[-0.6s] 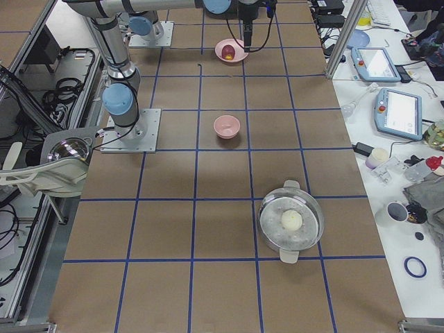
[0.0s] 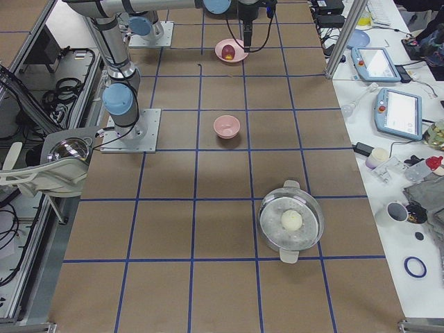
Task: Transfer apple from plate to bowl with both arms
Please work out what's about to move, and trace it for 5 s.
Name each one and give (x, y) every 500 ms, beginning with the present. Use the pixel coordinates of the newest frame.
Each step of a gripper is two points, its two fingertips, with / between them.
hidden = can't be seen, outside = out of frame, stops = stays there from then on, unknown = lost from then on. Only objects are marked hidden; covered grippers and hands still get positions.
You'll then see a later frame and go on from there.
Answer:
right gripper: (247, 52)/(247, 47) (247, 52)/(247, 47) (247, 52)/(247, 47) (247, 52)/(247, 47) (247, 52)/(247, 47) (248, 59)/(248, 53) (249, 65)/(249, 60) (248, 75)/(248, 69) (239, 102)/(239, 97) (229, 129)/(229, 124) (227, 136)/(227, 132)

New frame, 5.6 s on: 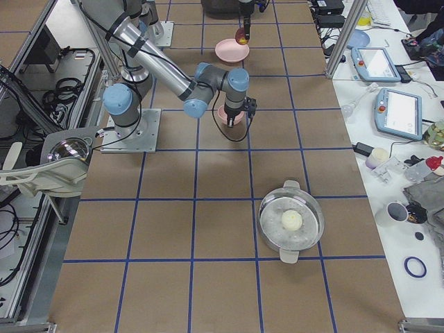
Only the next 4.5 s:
red-yellow apple: (242, 37) hidden hidden hidden (232, 62) (231, 73) (231, 82) (230, 85) stops
small pink bowl: (230, 114) (230, 103) (230, 91) stops
left gripper: (247, 40)/(246, 33) (247, 40)/(246, 34) (247, 40)/(246, 34) (243, 50)/(241, 44) (237, 64)/(235, 58) (238, 74)/(236, 68) (239, 79)/(236, 73) (241, 72)/(239, 66) (242, 67)/(240, 60) outside
right gripper: (230, 126)/(230, 123) (232, 114)/(232, 110) (233, 101)/(233, 98) (236, 83)/(236, 79) (239, 62)/(239, 57) (241, 54)/(241, 49) (242, 48)/(242, 43) stops

